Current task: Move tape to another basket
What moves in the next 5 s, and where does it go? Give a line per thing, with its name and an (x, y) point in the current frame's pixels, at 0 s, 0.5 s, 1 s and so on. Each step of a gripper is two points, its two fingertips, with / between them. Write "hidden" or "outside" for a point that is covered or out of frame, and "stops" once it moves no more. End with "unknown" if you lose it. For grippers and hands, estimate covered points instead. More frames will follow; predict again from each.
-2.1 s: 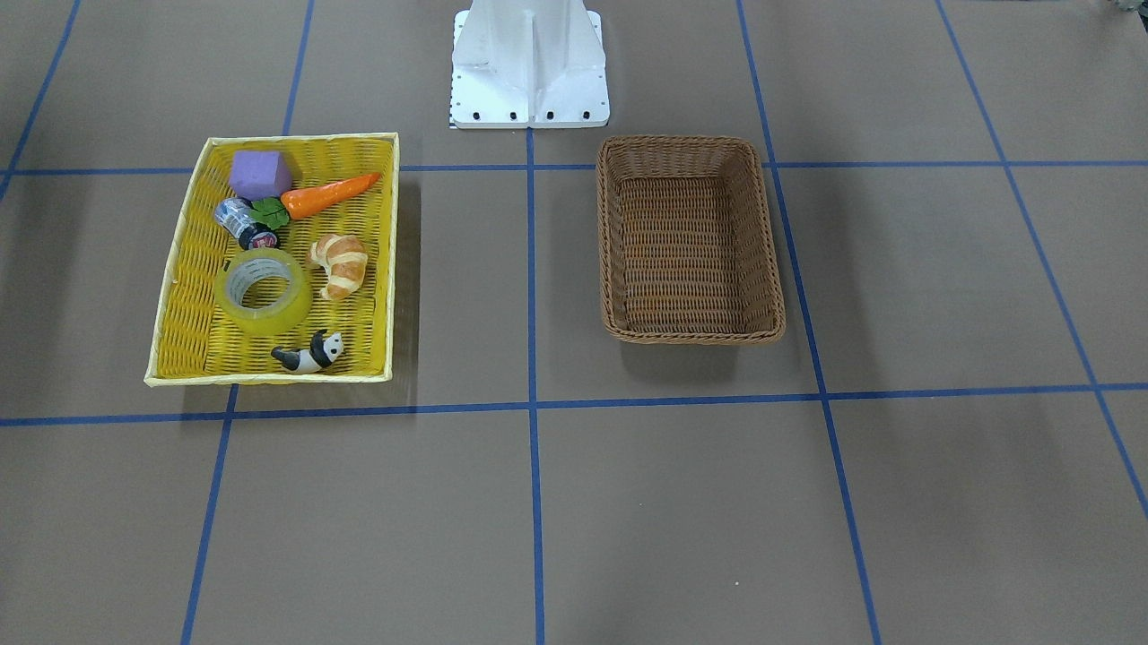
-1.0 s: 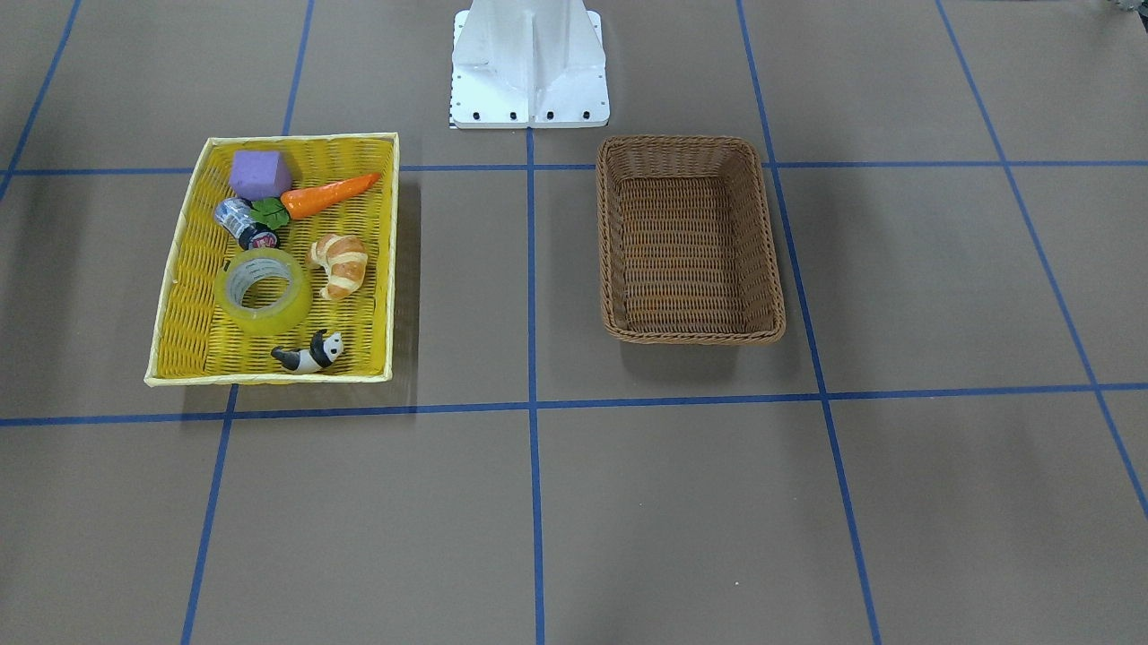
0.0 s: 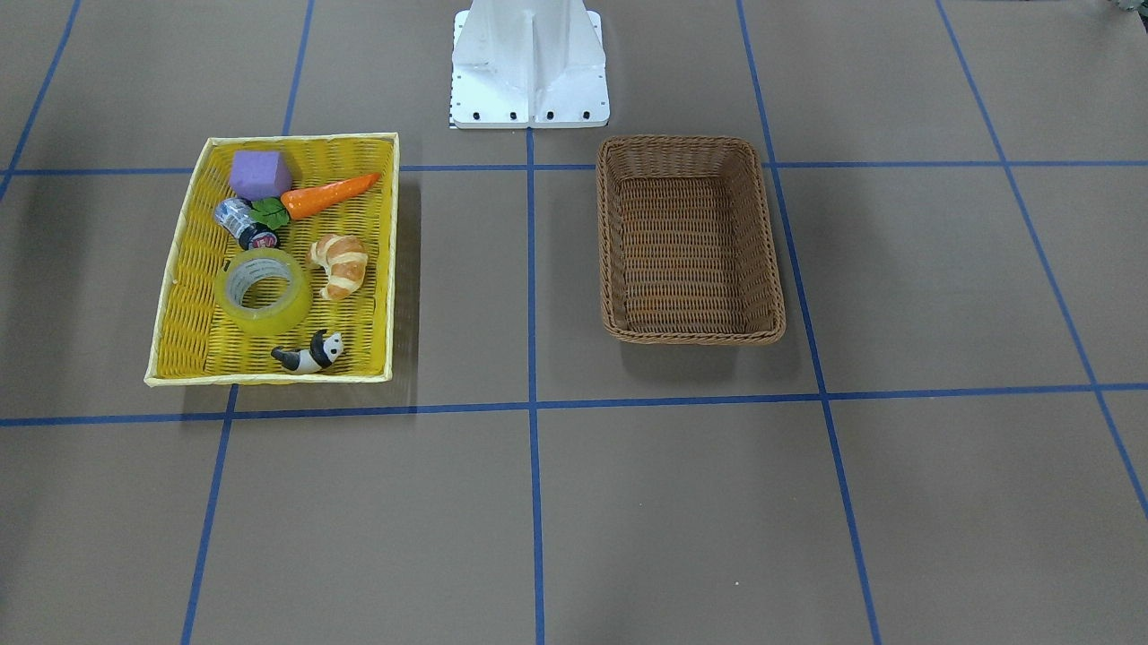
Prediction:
yellow tape roll: (264, 290) (264, 290) (264, 290) (264, 290) (264, 290) (239, 313) (213, 336) (294, 355) (410, 367) (506, 367) (529, 330)
robot's left gripper: outside outside outside outside outside outside outside outside/(1081, 302) (915, 338)/(856, 296) (684, 285)/(636, 224) (612, 275)/(564, 212)
robot's right gripper: outside (110, 298)/(34, 329) (226, 305)/(153, 327) (262, 285)/(203, 305) (269, 274)/(218, 293) (257, 282)/(241, 288) (185, 318)/(167, 323) (240, 353)/(222, 357) (371, 366)/(353, 371) (483, 373)/(466, 380) (533, 325)/(517, 334)

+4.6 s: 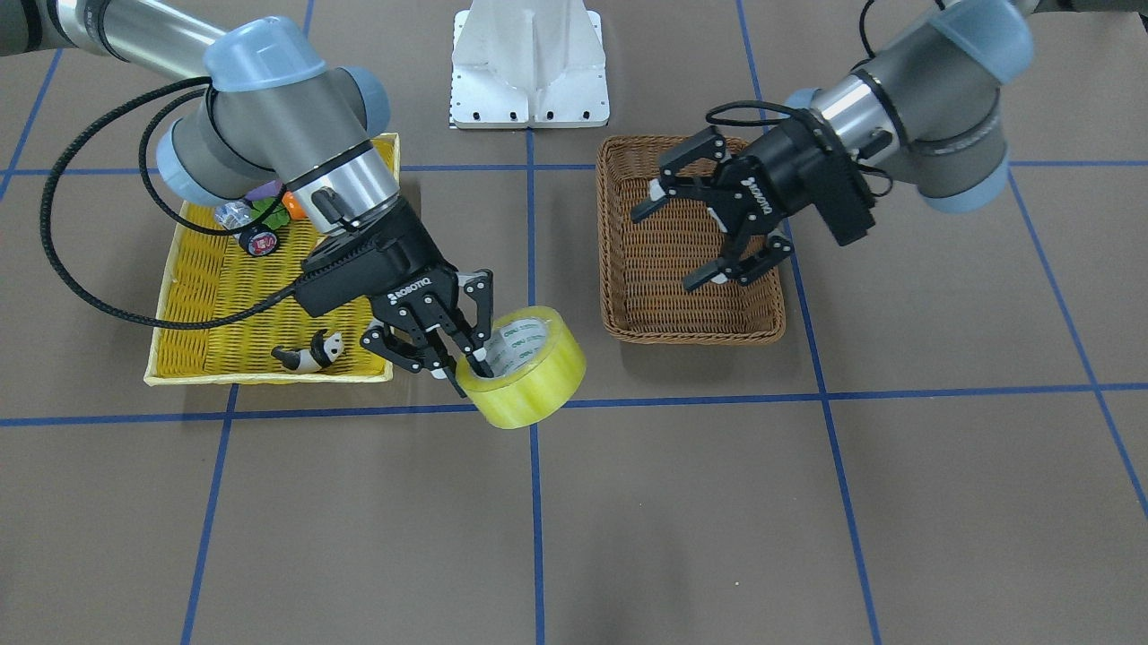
yellow tape roll: (520, 367) (530, 323) (540, 279) (545, 277) (550, 274) (559, 272) (590, 268) (635, 258) (679, 248) (675, 257) (676, 266)
robot's left gripper: (658, 279)/(611, 217) (612, 277)/(565, 213) (616, 282)/(568, 219) (614, 285)/(566, 225) (595, 278)/(566, 243) (600, 283)/(572, 249) (627, 285)/(600, 255) (679, 256)/(668, 239) (706, 244)/(696, 231) (689, 245)/(677, 233) (705, 263)/(689, 249)
robot's right gripper: (496, 371)/(479, 378) (530, 317)/(513, 326) (508, 293)/(492, 302) (520, 284)/(504, 294) (522, 283)/(507, 293) (533, 255)/(476, 292) (437, 296)/(362, 326) (173, 355)/(77, 375) outside outside outside

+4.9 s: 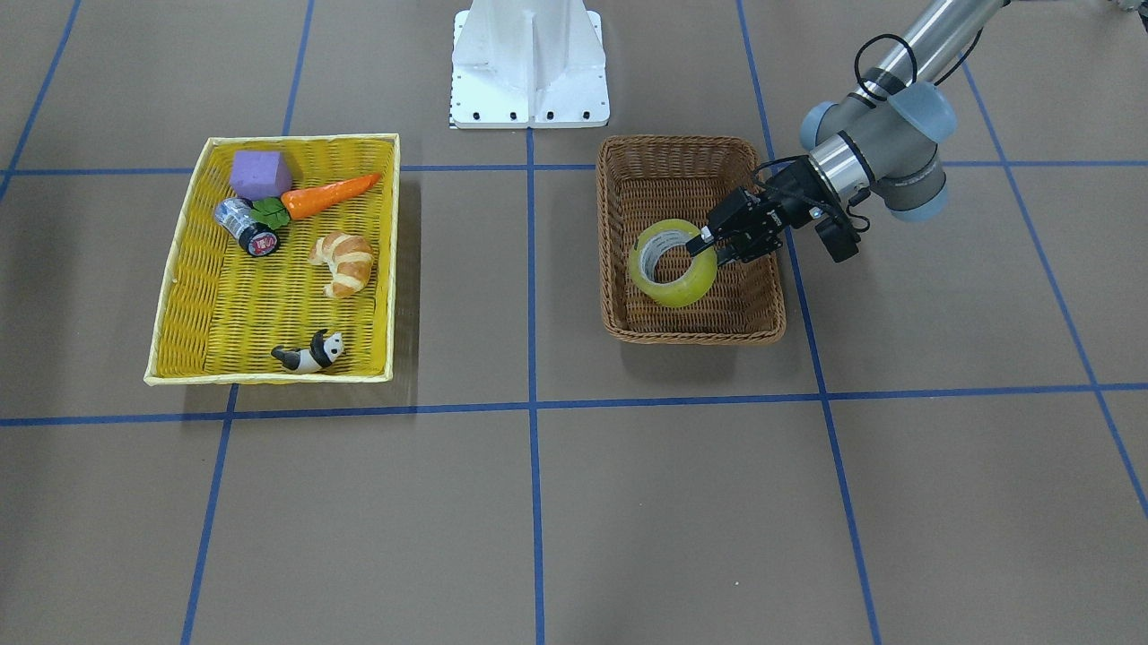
yellow tape roll: (673, 263) (684, 272) (692, 278) stops
robot's left gripper: (701, 260)/(687, 246) (726, 272)/(699, 245) (787, 302)/(757, 266) (985, 354)/(931, 321) outside outside outside outside stops

